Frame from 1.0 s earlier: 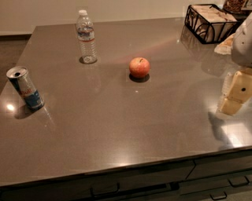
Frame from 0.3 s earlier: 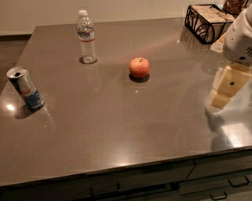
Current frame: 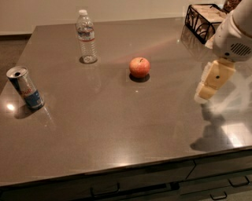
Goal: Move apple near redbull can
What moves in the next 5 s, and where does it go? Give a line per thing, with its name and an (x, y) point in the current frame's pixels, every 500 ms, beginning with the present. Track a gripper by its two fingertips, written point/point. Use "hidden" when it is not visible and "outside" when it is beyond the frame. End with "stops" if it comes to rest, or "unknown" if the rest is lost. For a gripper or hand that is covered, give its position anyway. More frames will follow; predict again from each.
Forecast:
red apple: (139, 68) (139, 68) (139, 68) (139, 68) (139, 68) (139, 68) (139, 68) (139, 65) (133, 64) (112, 68) (89, 76)
robot gripper: (200, 100)/(206, 45) (182, 88)/(197, 42) (169, 79)/(189, 40) (156, 76)/(174, 43) (143, 77)/(161, 48) (138, 78)/(153, 52) (135, 78)/(147, 56) (133, 74)/(141, 58) (129, 73)/(136, 57) (110, 79)/(117, 61) (89, 88)/(94, 68)

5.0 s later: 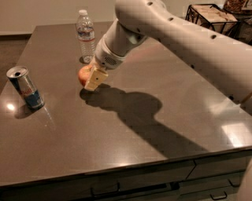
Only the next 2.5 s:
red apple: (89, 76) (70, 84) (52, 90) (51, 91) (49, 93) (48, 94)
robot gripper: (89, 88)/(94, 68) (71, 97)/(75, 75) (55, 103)/(57, 80) (53, 105)/(55, 81) (51, 106)/(54, 83) (50, 107)/(52, 84)

